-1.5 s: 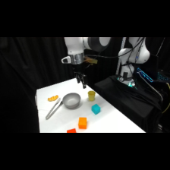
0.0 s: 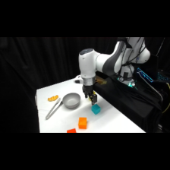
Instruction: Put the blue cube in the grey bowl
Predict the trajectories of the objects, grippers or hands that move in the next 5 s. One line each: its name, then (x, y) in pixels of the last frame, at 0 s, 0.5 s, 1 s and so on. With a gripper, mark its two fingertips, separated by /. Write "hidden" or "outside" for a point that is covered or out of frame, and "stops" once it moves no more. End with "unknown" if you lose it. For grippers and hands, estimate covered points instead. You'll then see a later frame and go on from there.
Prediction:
blue cube: (96, 109) (96, 109) (96, 109) (96, 109) (96, 109) (96, 109) (95, 109) (95, 105) (90, 100) (80, 93) (73, 91)
black robot gripper: (93, 105)/(86, 98) (97, 107)/(90, 100) (99, 108)/(92, 102) (100, 110)/(94, 103) (101, 112)/(94, 105) (98, 112)/(94, 108) (97, 112)/(93, 107) (97, 108)/(93, 104) (92, 102)/(89, 98) (82, 96)/(79, 92) (74, 94)/(72, 91)

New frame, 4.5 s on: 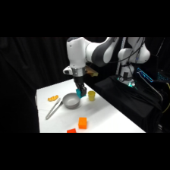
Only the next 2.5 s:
blue cube: (81, 93) (73, 91) (70, 92) (71, 93) (72, 97) (74, 100)
black robot gripper: (83, 96)/(80, 92) (74, 94)/(72, 91) (71, 95)/(70, 91) (71, 96)/(70, 92) (71, 97)/(70, 93) (71, 99)/(71, 94)

